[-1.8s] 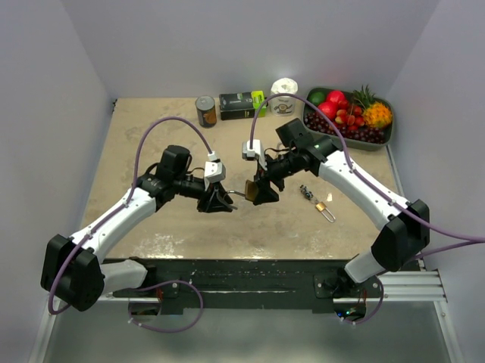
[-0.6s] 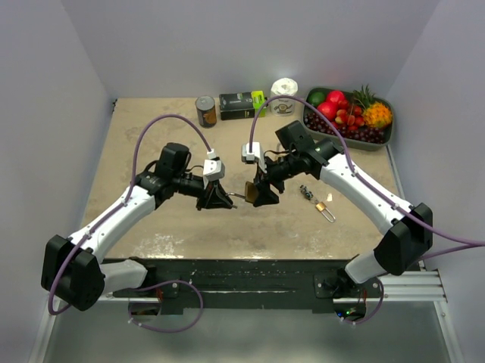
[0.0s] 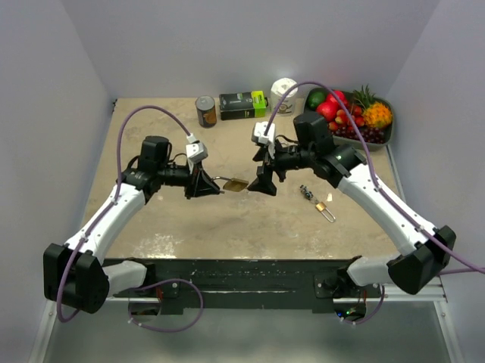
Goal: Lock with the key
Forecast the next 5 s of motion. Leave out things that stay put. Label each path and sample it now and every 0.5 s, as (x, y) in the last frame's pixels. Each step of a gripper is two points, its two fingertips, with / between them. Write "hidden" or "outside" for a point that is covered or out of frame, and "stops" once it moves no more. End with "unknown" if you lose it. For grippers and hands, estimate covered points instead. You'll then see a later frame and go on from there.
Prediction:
large brass padlock: (230, 184) (230, 174) (230, 173) (230, 172) (230, 173) (229, 174) (229, 173) (229, 174) (230, 173) (228, 178) (226, 185)
silver key on ring: (248, 190) (249, 178) hidden hidden hidden hidden hidden hidden hidden hidden (244, 192)
robot's left gripper: (219, 189)/(220, 190) (218, 178)/(219, 180) (218, 176)/(219, 178) (218, 175)/(219, 177) (217, 173)/(218, 176) (217, 175)/(218, 177) (219, 177)/(219, 179) (223, 178)/(223, 180) (226, 179)/(226, 181) (224, 183)/(225, 185) (218, 190)/(219, 192)
robot's right gripper: (248, 188)/(253, 160) (247, 190)/(250, 162) (240, 188)/(240, 163) (235, 181)/(235, 175) (234, 182)/(234, 177) (233, 183)/(232, 179) (231, 182)/(231, 178) (231, 183)/(231, 179) (229, 182)/(229, 178) (229, 187)/(229, 182) (237, 186)/(237, 166)

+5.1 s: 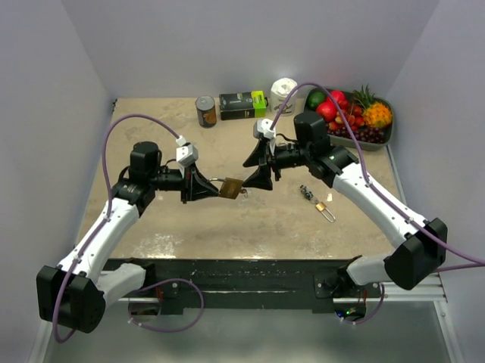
large brass padlock: (226, 187) (226, 186) (227, 186) (228, 184) (217, 164) (214, 160) (211, 162) (209, 163) (210, 164) (214, 174) (217, 181)
silver key on ring: (244, 192) (243, 192) (243, 192) (245, 193) (258, 185) (258, 161) (258, 157) (260, 159) (261, 161) hidden hidden
robot's left gripper: (218, 190)/(218, 192) (218, 188)/(219, 190) (219, 188)/(219, 190) (220, 186)/(220, 188) (210, 167)/(210, 169) (207, 163)/(208, 165) (203, 165)/(204, 167) (203, 166)/(204, 168) (203, 167)/(204, 168) (205, 178)/(206, 180) (211, 183)/(212, 185)
robot's right gripper: (242, 184)/(243, 166) (244, 190)/(243, 181) (243, 191)/(243, 189) (247, 191)/(247, 191) (260, 187)/(260, 187) (260, 162)/(260, 162) (260, 158)/(260, 158) (262, 160)/(262, 160) (257, 160)/(266, 160) (244, 161)/(251, 142) (229, 200)/(227, 179)

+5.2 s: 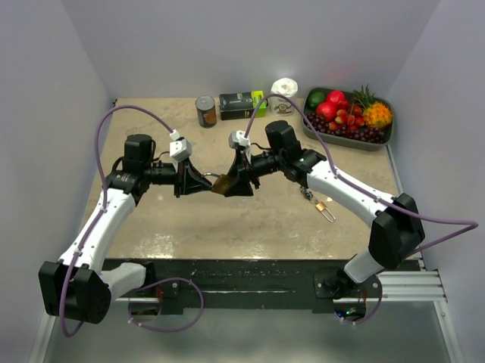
large brass padlock: (218, 183) (224, 171) (226, 156) (221, 149) (217, 149) (218, 148) (224, 158) (236, 165) (241, 161) (244, 156) (244, 155)
robot's left gripper: (212, 184)/(212, 186) (207, 164)/(213, 180) (195, 147)/(210, 144) (209, 150)/(225, 143) (212, 148)/(226, 142) (216, 148)/(228, 141) (218, 157)/(234, 153) (227, 167)/(243, 167) (236, 159)/(252, 159) (237, 154)/(254, 154) (235, 154)/(253, 154)
robot's right gripper: (225, 194)/(223, 182) (224, 185)/(225, 182) (230, 155)/(233, 154) (221, 156)/(224, 155) (217, 154)/(220, 153) (218, 152)/(221, 151) (235, 146)/(258, 140) (264, 145)/(288, 142) (269, 145)/(294, 142) (274, 144)/(299, 142) (275, 144)/(300, 141)

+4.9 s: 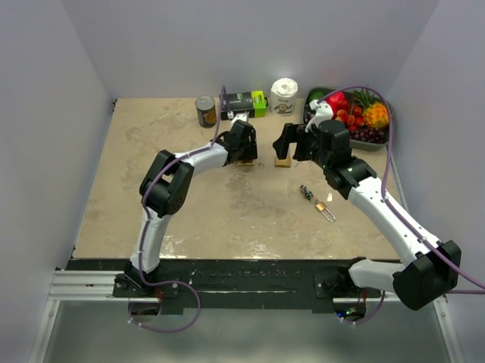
small long-shackle brass padlock: (325, 212) (325, 212) (325, 212) (325, 212) (323, 209) (305, 186) (287, 163) (268, 156) (260, 155) hidden (256, 152)
key with dark figure keychain: (308, 194) (308, 194) (308, 194) (308, 194) (306, 192) (294, 171) (281, 150) (268, 144) hidden hidden (265, 143)
robot's left gripper: (236, 155)/(253, 154) (233, 154)/(253, 153) (222, 126)/(247, 131) (190, 121)/(215, 130) (191, 129)/(215, 138) (189, 130)/(214, 138) (208, 146)/(226, 158) (230, 161)/(247, 175) (243, 160)/(258, 173) (251, 160)/(252, 160) (251, 161)/(251, 162)
robot's right gripper: (275, 144)/(300, 141) (275, 143)/(300, 140) (294, 155)/(319, 147) (313, 197)/(330, 187) (316, 209)/(329, 201) (320, 206)/(326, 203) (287, 159)/(292, 159) (263, 144)/(267, 148) (257, 144)/(261, 149) (254, 143)/(259, 148) (258, 132)/(273, 147)

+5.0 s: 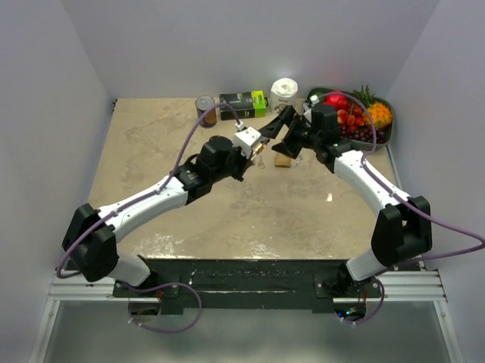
small long-shackle brass padlock: (256, 152) (251, 168) (254, 184) (254, 187) (251, 185) (246, 182) (244, 179) (244, 176) (244, 179) (249, 185) (249, 184)
key with dark figure keychain: (265, 143) (259, 162) (262, 180) hidden (266, 191) (265, 186) (262, 183) (259, 181) (258, 181) (261, 184) hidden
robot's left gripper: (251, 161)/(251, 162) (243, 178)/(243, 179) (246, 190)/(246, 190) (246, 191)/(246, 192) (246, 191)/(246, 191) (230, 169)/(232, 182) (228, 174)/(232, 192) (242, 180)/(242, 181) (240, 184)/(240, 184) (243, 189)/(243, 190) (245, 190)/(245, 190)
robot's right gripper: (259, 132)/(273, 146) (277, 153)/(290, 136) (266, 193)/(267, 171) (260, 193)/(260, 181) (258, 191)/(258, 185) (254, 182)/(254, 176) (251, 174)/(251, 169) (249, 173)/(250, 168) (257, 189)/(258, 166) (254, 193)/(252, 171) (250, 189)/(249, 183)

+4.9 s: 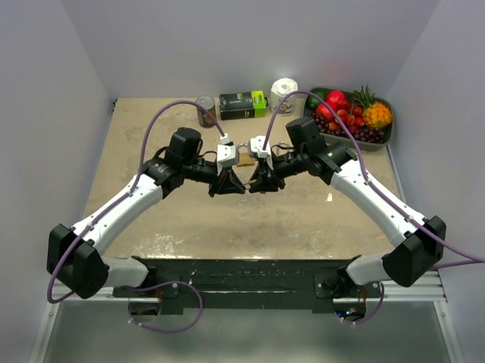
small long-shackle brass padlock: (249, 185) (246, 183) (239, 179) (238, 173) (242, 176) (244, 185) (245, 185) (245, 185) (245, 187) (244, 190) (242, 192)
key with dark figure keychain: hidden hidden (259, 180) (257, 177) (255, 184) (258, 193) (259, 189) (260, 192) (261, 194) (261, 197) (259, 198)
robot's left gripper: (245, 189)/(245, 190) (235, 177)/(236, 189) (234, 180)/(237, 195) (239, 181)/(239, 182) (236, 183)/(236, 184) (237, 191)/(237, 192) (237, 192)/(238, 193) (238, 193)/(238, 193) (240, 195)/(240, 195) (240, 198)/(240, 198) (240, 199)/(240, 199)
robot's right gripper: (250, 189)/(249, 183) (249, 184)/(249, 178) (241, 175)/(242, 170) (241, 171)/(241, 166) (258, 178)/(258, 159) (257, 187)/(255, 173) (253, 186)/(252, 179) (252, 185)/(252, 183) (251, 186)/(251, 184) (251, 190)/(250, 188) (248, 192)/(248, 190)

